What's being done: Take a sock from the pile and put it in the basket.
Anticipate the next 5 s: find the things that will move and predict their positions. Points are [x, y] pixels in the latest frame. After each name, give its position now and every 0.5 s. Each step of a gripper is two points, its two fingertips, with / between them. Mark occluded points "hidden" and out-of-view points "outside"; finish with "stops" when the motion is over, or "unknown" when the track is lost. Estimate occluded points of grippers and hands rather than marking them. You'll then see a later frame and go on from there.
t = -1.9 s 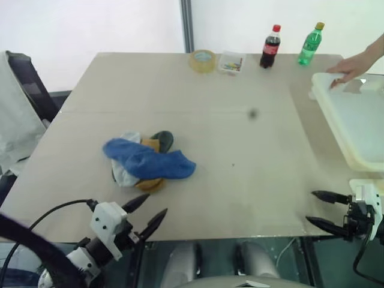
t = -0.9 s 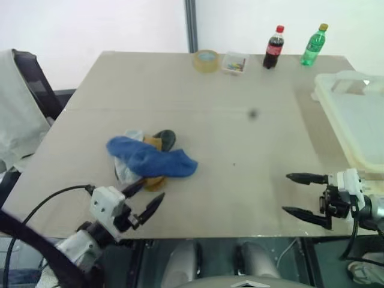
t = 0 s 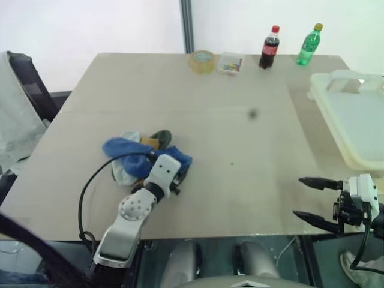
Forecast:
blue sock: [159, 164] [174, 161] [208, 161] [220, 162] [225, 164] stops
blue sock: [130, 154] [130, 154] [130, 154] [130, 154] [130, 154] [130, 154] [130, 154] [129, 152] [130, 147] [155, 139] [199, 135]
left gripper: [166, 157]/[187, 167] [190, 157]/[199, 161] [226, 160]/[232, 164] [213, 155]/[225, 164] [187, 148]/[208, 163] [152, 158]/[180, 169] [130, 167]/[163, 175] [123, 165]/[144, 170] [127, 155]/[137, 158] [164, 143]/[171, 145] [217, 137]/[224, 139]
right gripper: [299, 179]/[293, 211] [299, 177]/[293, 209] [301, 176]/[294, 208] [300, 174]/[293, 206] [297, 172]/[291, 203] [293, 172]/[288, 204] [290, 169]/[286, 203] [290, 168]/[286, 202] [289, 167]/[284, 200] [286, 163]/[280, 194] [285, 156]/[274, 184]

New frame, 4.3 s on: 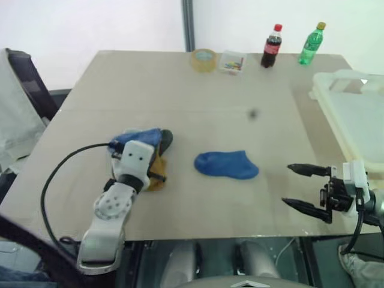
blue sock: [226, 164] [226, 164] [226, 164] [226, 164] [226, 164] [221, 167] [215, 169] stops
blue sock: [137, 141] [181, 137] [218, 133] [218, 133] [217, 132] [215, 131] [212, 130] [213, 128] [213, 125] [213, 132] [212, 154]
left gripper: [143, 145]/[149, 148] [196, 139]/[202, 142] [241, 136]/[248, 139] [217, 118]/[230, 125] [192, 101]/[212, 111] [192, 108]/[211, 117] [189, 117]/[205, 124] [196, 120]/[204, 124] [196, 118]/[201, 121] [193, 124]/[197, 126] [189, 145]/[195, 147]
right gripper: [287, 166]/[282, 199] [285, 159]/[276, 188] [285, 149]/[272, 175] [265, 145]/[250, 163] [245, 140]/[229, 150] [240, 140]/[227, 147] [236, 140]/[227, 144] [237, 137]/[234, 139] [241, 131]/[239, 133] [243, 135]/[240, 137] [242, 154]/[240, 157]

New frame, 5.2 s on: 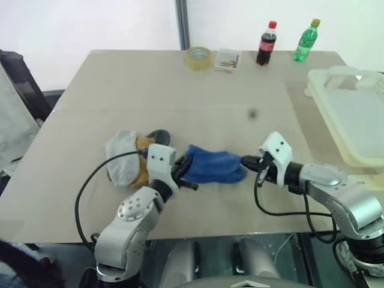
blue sock: [212, 161] [217, 164] [218, 166] [216, 167] [215, 167] [214, 167] [214, 168] [214, 169] [215, 170] [215, 170] [218, 168]
left gripper: [187, 154]/[193, 156] [195, 157]/[200, 159] [196, 161]/[201, 163] [195, 162]/[199, 164] [194, 160]/[198, 162] [186, 161]/[196, 163] [177, 163]/[195, 165] [172, 165]/[194, 165] [192, 162]/[201, 163] [205, 163]/[210, 165] [203, 154]/[207, 156]
right gripper: [242, 157]/[241, 161] [248, 155]/[246, 159] [251, 157]/[249, 160] [248, 148]/[241, 157] [237, 159]/[230, 169] [234, 162]/[228, 173] [234, 162]/[227, 173] [233, 161]/[227, 172] [233, 162]/[226, 172] stops

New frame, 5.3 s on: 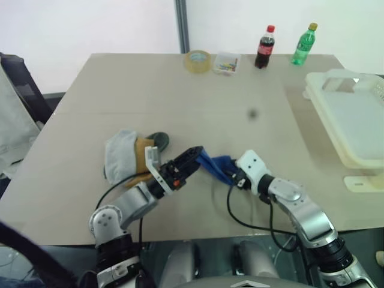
blue sock: [221, 168] [213, 170] [213, 170] [222, 170] [230, 172] [234, 173] [236, 174] [237, 173] [239, 171] [252, 159] [309, 113]
blue sock: [220, 166] [214, 169] [213, 169] [222, 168] [230, 170] [234, 171] [236, 172] [237, 171] [239, 170] [252, 157] [309, 112]
left gripper: [200, 146]/[203, 149] [194, 152]/[197, 154] [192, 149]/[195, 151] [210, 146]/[212, 149] [224, 151]/[226, 152] [230, 152]/[232, 153] [232, 153]/[235, 155] [230, 155]/[234, 159] [220, 157]/[231, 166] [216, 153]/[231, 168] [231, 125]/[248, 153]
right gripper: [231, 161]/[224, 170] [231, 161]/[223, 171] [230, 160]/[222, 171] [231, 160]/[224, 172] [243, 160]/[236, 174] [254, 158]/[239, 173] [247, 162]/[231, 172] [244, 163]/[230, 172] [245, 168]/[236, 174] [257, 163]/[252, 166] [314, 120]/[310, 124]

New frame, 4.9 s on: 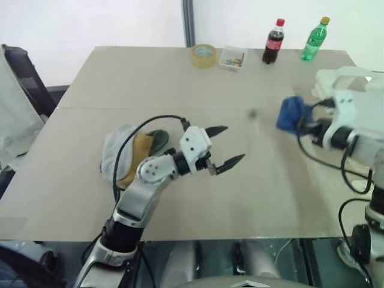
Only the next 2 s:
blue sock: [294, 116] [371, 101] [368, 119] [362, 117] [359, 116]
blue sock: [294, 115] [371, 100] [368, 118] [362, 115] [359, 115]
left gripper: [228, 127]/[245, 155] [243, 115]/[262, 145] [244, 116]/[262, 146] [210, 104]/[229, 126] [174, 144]/[191, 166]
right gripper: [299, 124]/[296, 127] [372, 106]/[369, 109] [371, 119]/[368, 124] [338, 112]/[322, 119] [308, 136]/[293, 152]

